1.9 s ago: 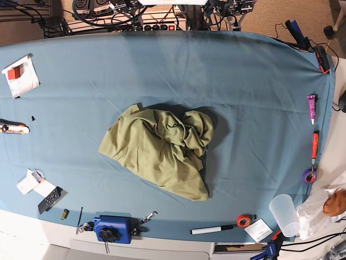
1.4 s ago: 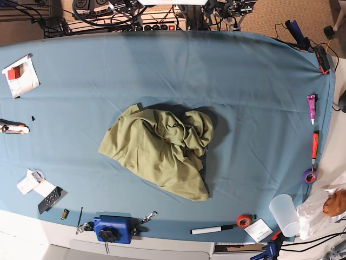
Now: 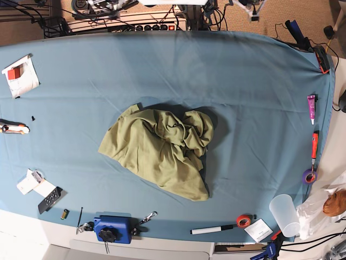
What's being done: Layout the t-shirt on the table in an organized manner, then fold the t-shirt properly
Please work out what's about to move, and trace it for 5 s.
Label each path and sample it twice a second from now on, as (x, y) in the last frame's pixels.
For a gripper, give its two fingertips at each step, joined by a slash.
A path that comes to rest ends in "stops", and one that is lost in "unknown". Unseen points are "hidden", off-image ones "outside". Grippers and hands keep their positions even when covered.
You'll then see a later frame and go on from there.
robot's left gripper: (244, 4)/(244, 4) outside outside outside (310, 38)/(309, 38) (319, 79)/(313, 80) (278, 102)/(264, 99) (246, 121)/(234, 116) (239, 128)/(227, 124) (234, 138)/(221, 134) (208, 137)/(197, 133)
robot's right gripper: outside outside outside (125, 1)/(124, 1) (125, 24)/(125, 24) (113, 44)/(113, 44) (115, 49)/(102, 55) (93, 85)/(78, 89) (115, 98)/(102, 101) (123, 107)/(110, 110) (116, 108)/(103, 110)

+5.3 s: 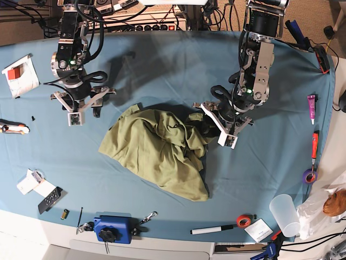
olive green t-shirt: (161, 148) (160, 148) (165, 147) (168, 147) (169, 147) (169, 146) (170, 146) (170, 146) (167, 145) (148, 139) (139, 134)
robot's left gripper: (215, 137)/(203, 135) (193, 130)/(192, 130) (216, 140)/(215, 139) (232, 127)/(231, 126) (232, 126)/(231, 126) (232, 125)/(231, 125) (232, 125)/(231, 125) (232, 125)/(231, 125) (231, 118)/(230, 117) (232, 121)/(231, 120) (255, 136)/(254, 136)
robot's right gripper: (101, 110)/(88, 111) (102, 111)/(89, 112) (116, 119)/(103, 121) (132, 109)/(120, 115) (143, 105)/(132, 109) (121, 111)/(110, 111) (121, 120)/(110, 119) (136, 121)/(126, 121) (133, 129)/(132, 129) (74, 149)/(73, 149) (62, 152)/(61, 152)

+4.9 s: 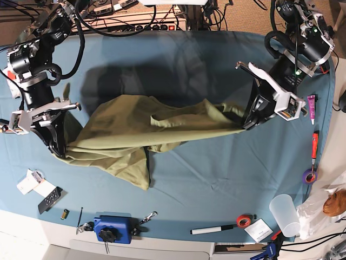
olive green t-shirt: (137, 133) (147, 138) (134, 167) (126, 180) (153, 181) (181, 184) (174, 182) (158, 171) (157, 171) (156, 171) (154, 171)
robot's left gripper: (251, 130)/(250, 130) (259, 147)/(258, 147) (289, 182)/(288, 182) (285, 184)/(284, 183) (330, 163)/(330, 163) (334, 143)/(333, 143) (301, 145)/(300, 145) (225, 151)/(207, 141) (223, 151)/(207, 146) (212, 148)/(197, 145) (194, 144)/(193, 144)
robot's right gripper: (64, 149)/(64, 149) (80, 164)/(79, 164) (95, 224)/(94, 224) (101, 225)/(100, 226) (163, 220)/(162, 221) (229, 232)/(228, 233) (125, 233)/(124, 234) (97, 183)/(86, 186) (79, 175)/(69, 176) (77, 165)/(67, 165) (75, 135)/(65, 135)

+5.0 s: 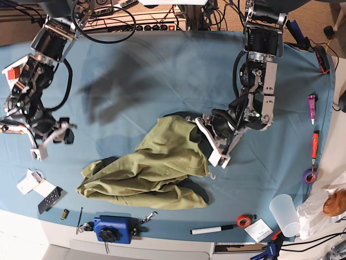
olive green t-shirt: (155, 171) (155, 164) (167, 149) (182, 145) (184, 145) (184, 145) (185, 145) (179, 154) (169, 144) (158, 127) (156, 117)
robot's left gripper: (195, 143)/(193, 142) (193, 123)/(192, 122) (246, 109)/(244, 108) (287, 119)/(285, 119) (294, 118)/(292, 117) (294, 119)/(292, 119) (294, 119)/(292, 119) (294, 122)/(292, 122) (294, 124)/(292, 123) (293, 116)/(291, 116) (290, 99)/(288, 99)
robot's right gripper: (75, 138)/(65, 137) (82, 128)/(72, 128) (86, 132)/(77, 133) (91, 137)/(82, 138) (98, 149)/(90, 147) (97, 143)/(89, 140) (109, 149)/(100, 147) (90, 176)/(89, 176) (62, 137)/(61, 137) (63, 78)/(62, 78) (47, 60)/(46, 60)

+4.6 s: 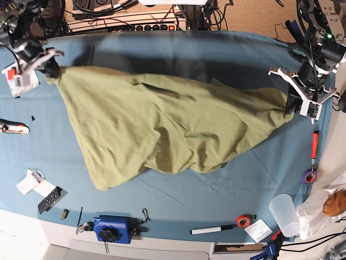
olive green t-shirt: (156, 123) (156, 115) (157, 106) (158, 100) (158, 100) (157, 99) (153, 97) (148, 95) (145, 93) stops
robot's left gripper: (292, 115)/(291, 114) (289, 93)/(288, 92) (285, 79)/(281, 78) (292, 97)/(277, 92) (285, 130)/(271, 126) (248, 139)/(237, 133) (231, 133)/(230, 133) (209, 76)/(208, 75) (202, 97)/(193, 83) (184, 115)/(175, 97) (187, 123)/(178, 106)
robot's right gripper: (59, 71)/(58, 71) (49, 58)/(49, 58) (55, 50)/(52, 50) (27, 61)/(19, 59) (50, 91)/(41, 92) (75, 106)/(65, 108) (79, 109)/(68, 111) stops

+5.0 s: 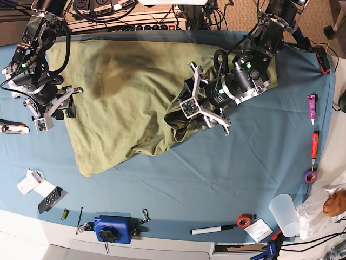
olive green t-shirt: (145, 93) (146, 94) (148, 95) (158, 104) (176, 120) (188, 133) (190, 138) stops
robot's left gripper: (187, 125)/(177, 108) (191, 122)/(186, 116) (192, 144)/(191, 144) (221, 185)/(220, 184) (249, 203)/(249, 203) (263, 222)/(262, 222) (274, 207)/(262, 202) (257, 186)/(244, 179) (271, 129)/(259, 120) (274, 86)/(262, 77) (272, 83)/(260, 74)
robot's right gripper: (77, 110)/(66, 112) (77, 110)/(66, 112) (76, 110)/(66, 112) (76, 110)/(66, 112) (75, 109)/(65, 111) (75, 111)/(65, 113) (75, 113)/(65, 115) (67, 120)/(56, 121) (66, 118)/(55, 119) (66, 116)/(56, 117) (75, 102)/(65, 104)

